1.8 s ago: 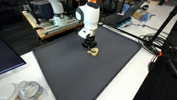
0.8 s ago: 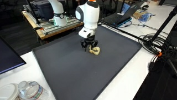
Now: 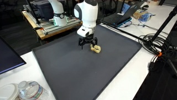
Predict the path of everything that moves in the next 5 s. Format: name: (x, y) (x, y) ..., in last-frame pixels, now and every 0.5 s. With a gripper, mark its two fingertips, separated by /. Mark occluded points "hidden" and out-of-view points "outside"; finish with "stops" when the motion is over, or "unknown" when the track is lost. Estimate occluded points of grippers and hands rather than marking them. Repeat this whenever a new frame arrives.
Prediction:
gripper: (82, 49)/(92, 48) (84, 48)/(94, 47) (83, 48)/(93, 46) (88, 43)/(97, 42) (90, 40)/(99, 40) (92, 36)/(101, 38) (95, 34)/(102, 36) (95, 33)/(101, 36) (92, 31)/(99, 33) (91, 32)/(99, 31) (90, 35)/(97, 32)

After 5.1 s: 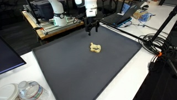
gripper: (90, 35)/(97, 32) (88, 37)/(95, 33) (84, 39)/(91, 34) (81, 42)/(88, 36) (79, 46)/(87, 39) (81, 49)/(88, 41) (84, 51)/(91, 43) (87, 54)/(94, 45) (92, 55)/(99, 46) (97, 54)/(103, 45) (100, 51)/(104, 42)

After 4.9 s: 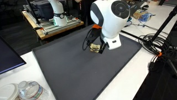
gripper: (100, 52)/(104, 43) (102, 49)/(104, 40) (106, 46)/(107, 39) (107, 44)/(110, 39) (107, 41)/(112, 39) (108, 39)/(114, 39) (109, 36)/(115, 37) (106, 34)/(112, 34) (96, 35)/(102, 33) (90, 41)/(95, 36) (88, 45)/(94, 40)

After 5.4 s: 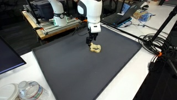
beige dough piece: (95, 48) (95, 48) (95, 48) (95, 48) (97, 48) (99, 48) (99, 48) (99, 48) (99, 48) (99, 47) (100, 45)
gripper: (89, 46)/(94, 41) (90, 46)/(95, 41) (90, 48)/(95, 43) (90, 49)/(95, 45) (92, 50)/(96, 46) (95, 49)/(97, 48) (96, 49)/(96, 48) (96, 49)/(97, 48) (96, 48)/(97, 48) (95, 48)/(96, 47) (93, 48)/(97, 45)

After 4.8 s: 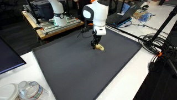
beige dough piece: (99, 47) (100, 44) (99, 44) (100, 43) stops
gripper: (94, 49)/(96, 46) (92, 47)/(97, 43) (91, 47)/(96, 43) (94, 47)/(98, 41) (94, 47)/(98, 41) (94, 45)/(98, 39) (99, 38)/(102, 33) (102, 35)/(103, 32) (104, 31)/(104, 30) (107, 27)/(107, 27) (110, 29)/(111, 28)

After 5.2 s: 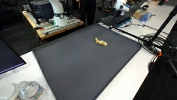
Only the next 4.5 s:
gripper: (110, 30)/(110, 29) (107, 29)/(108, 28) (103, 27)/(104, 25) (100, 26)/(101, 23) (98, 26)/(99, 21) (92, 27)/(95, 21) (90, 31)/(94, 23) (93, 38)/(96, 30) (96, 44)/(100, 35) (102, 45)/(105, 36)

